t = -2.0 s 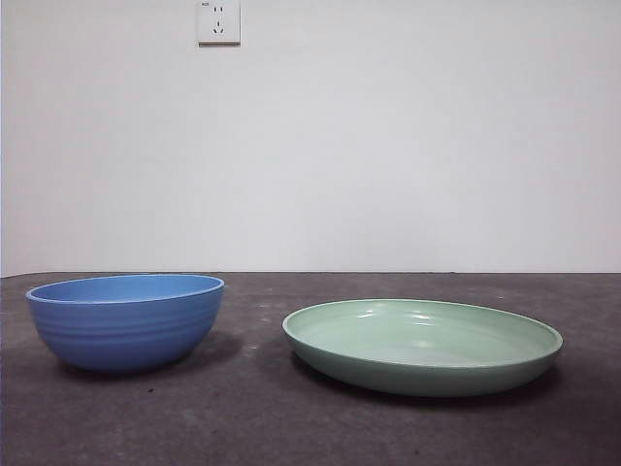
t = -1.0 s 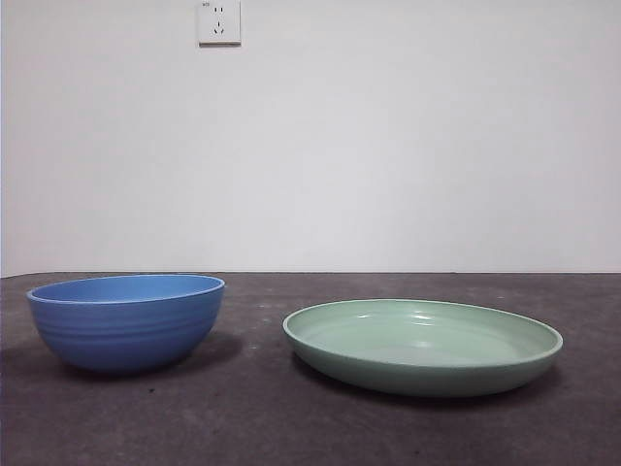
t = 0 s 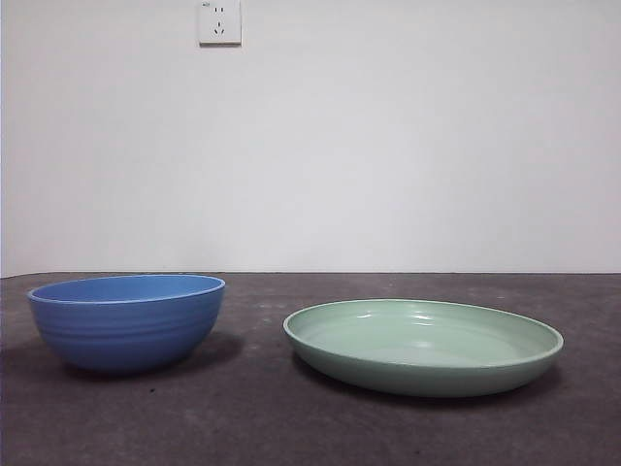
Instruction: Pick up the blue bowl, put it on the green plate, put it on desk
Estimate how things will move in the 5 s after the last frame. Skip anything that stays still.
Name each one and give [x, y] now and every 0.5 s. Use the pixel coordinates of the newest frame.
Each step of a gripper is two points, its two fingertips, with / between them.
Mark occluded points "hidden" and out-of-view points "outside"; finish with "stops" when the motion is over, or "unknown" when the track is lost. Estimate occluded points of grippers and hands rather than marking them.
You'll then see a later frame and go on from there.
blue bowl: [125, 322] [125, 322] [125, 322] [125, 322] [125, 322] [125, 322] [127, 309] [148, 280] [255, 224] [408, 242] [416, 292]
left gripper: outside outside outside [0, 96]/[62, 74] [0, 229]/[80, 205] [9, 315]/[96, 282] [36, 321]/[79, 303] [71, 287]/[81, 282] [180, 229]/[190, 225] [328, 241]/[338, 238] [335, 281]/[345, 278]

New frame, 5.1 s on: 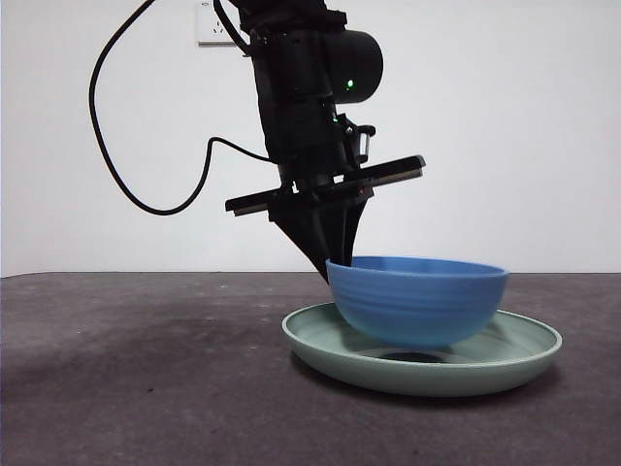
blue bowl: [416, 302] [417, 315] [417, 315] [417, 315] [417, 315] [417, 315] [417, 315] [417, 315] [417, 315] [377, 287] [279, 309]
green plate: [422, 348] [424, 349] [424, 349] [424, 349] [424, 349] [424, 349] [424, 349] [424, 349] [424, 349] [386, 319] [283, 346]
left gripper: [335, 289]/[344, 286] [310, 293]/[388, 285] [274, 142]/[367, 109] outside outside outside outside outside outside outside outside
right gripper: outside outside outside outside outside [595, 148]/[619, 169] [554, 234]/[600, 253] [525, 301]/[570, 318] [514, 345]/[530, 350] [478, 307]/[490, 311] [392, 324]/[403, 328]

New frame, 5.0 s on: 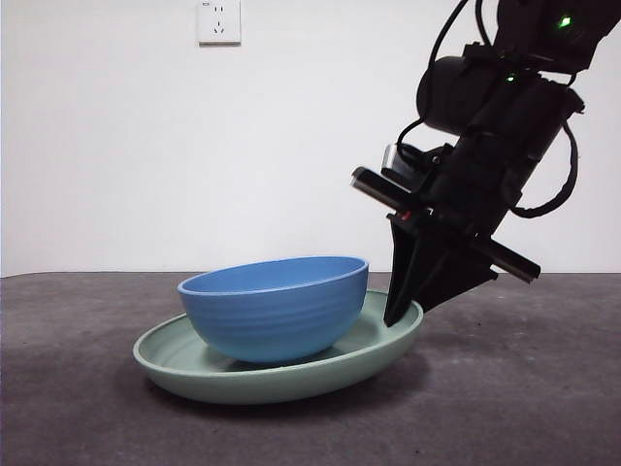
blue bowl: [275, 310] [283, 321] stops
right gripper: [388, 325]/[400, 329] [388, 302]/[447, 323] [421, 210]/[513, 235] outside outside outside outside outside outside outside outside

